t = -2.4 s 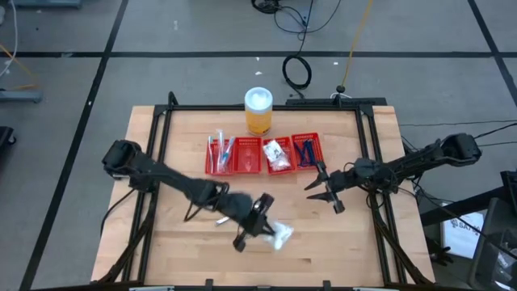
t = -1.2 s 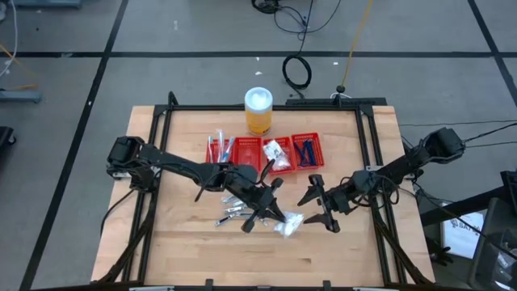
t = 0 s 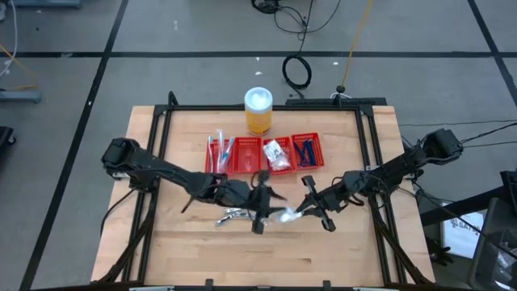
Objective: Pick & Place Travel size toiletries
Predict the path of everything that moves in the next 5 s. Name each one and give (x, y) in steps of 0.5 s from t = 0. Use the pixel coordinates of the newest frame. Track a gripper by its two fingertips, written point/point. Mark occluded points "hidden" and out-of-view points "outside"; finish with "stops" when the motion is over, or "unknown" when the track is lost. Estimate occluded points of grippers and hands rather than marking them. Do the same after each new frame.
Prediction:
white plastic packet: (285, 215) (280, 173) (278, 150) stops
robot's left gripper: (290, 195)/(289, 203) (251, 153)/(260, 164) (236, 152)/(244, 159) (233, 152)/(241, 158) (234, 152)/(241, 158) (235, 152)/(242, 158) (236, 153)/(243, 159) (236, 153)/(243, 159) (239, 165)/(245, 172) (231, 215)/(234, 223) (224, 221)/(228, 229)
robot's right gripper: (295, 217)/(295, 216) (284, 188)/(284, 187) (286, 151)/(286, 151) (284, 163)/(284, 160) (284, 170)/(285, 162) (277, 160)/(277, 159) (277, 158)/(277, 158) (277, 157)/(277, 157) (285, 160)/(285, 160) (313, 174)/(313, 174) (317, 181)/(317, 181)

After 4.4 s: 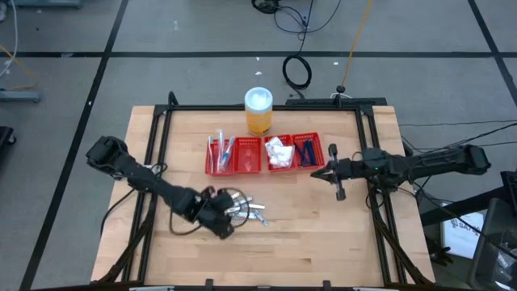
robot's left gripper: (231, 208)/(235, 216) (225, 219)/(229, 228) (223, 220)/(227, 228) (222, 220)/(225, 227) (224, 223)/(225, 224) (242, 214)/(243, 215) (251, 175)/(252, 176) (247, 152)/(249, 153) (246, 151)/(250, 153) (246, 151)/(253, 158) (244, 186)/(249, 198)
robot's right gripper: (310, 174)/(310, 174) (317, 181)/(317, 181) stops

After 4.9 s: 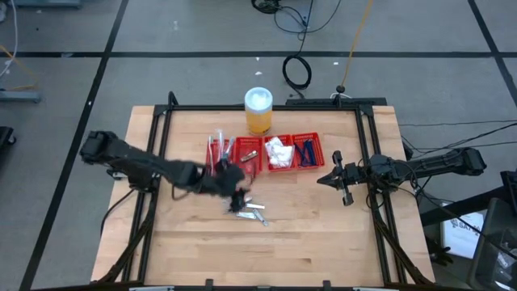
robot's left gripper: (246, 177)/(252, 188) (241, 194)/(246, 205) (229, 188)/(236, 198) (228, 192)/(235, 201) (232, 199)/(237, 208) (233, 201)/(238, 211) (237, 206)/(239, 211) (239, 203)/(240, 205) (253, 180)/(254, 182) (256, 150)/(257, 151) (254, 148)/(256, 148)

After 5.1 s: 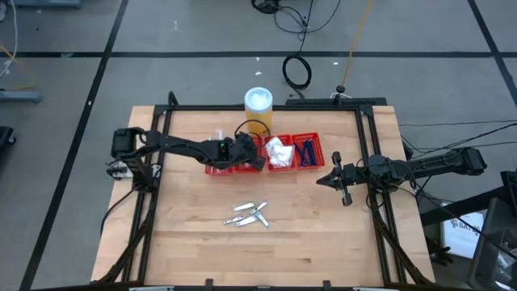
robot's left gripper: (254, 149)/(256, 150) (253, 151)/(257, 153) (254, 153)/(259, 158) (260, 178)/(262, 185) (254, 205)/(255, 213) (249, 205)/(251, 213) (246, 203)/(248, 211) stops

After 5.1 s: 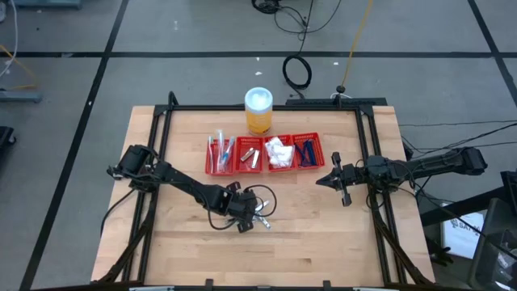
robot's left gripper: (246, 207)/(246, 209) (248, 205)/(249, 207) (253, 187)/(253, 189) (254, 164)/(255, 166) (250, 146)/(252, 147) (248, 146)/(250, 147) (249, 147)/(250, 148) (251, 149)/(253, 150) (252, 149)/(254, 151) (249, 148)/(256, 151) (255, 156)/(261, 162)

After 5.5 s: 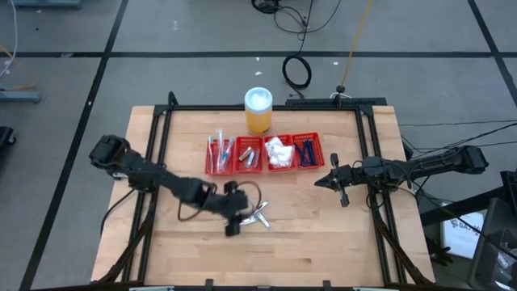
silver nail clipper: hidden hidden (233, 220) (234, 220) (236, 218) (244, 213) (242, 211) (243, 200) (248, 198) (252, 194) (253, 188)
robot's left gripper: (251, 206)/(252, 216) (234, 216)/(235, 223) (231, 218)/(233, 225) (231, 219)/(233, 224) (231, 219)/(232, 223) (235, 214)/(236, 216) (239, 211)/(239, 212) (245, 201)/(246, 203) (252, 198)/(253, 200) (250, 194)/(250, 196) (251, 188)/(252, 190)
robot's right gripper: (314, 184)/(314, 184) (314, 183)/(314, 183) (314, 184)/(314, 184) (314, 184)/(314, 184) (314, 184)/(314, 184) (314, 184)/(314, 184) (314, 184)/(314, 184) (314, 184)/(314, 184) (314, 184)/(314, 184) (321, 183)/(321, 183) (325, 183)/(325, 183)

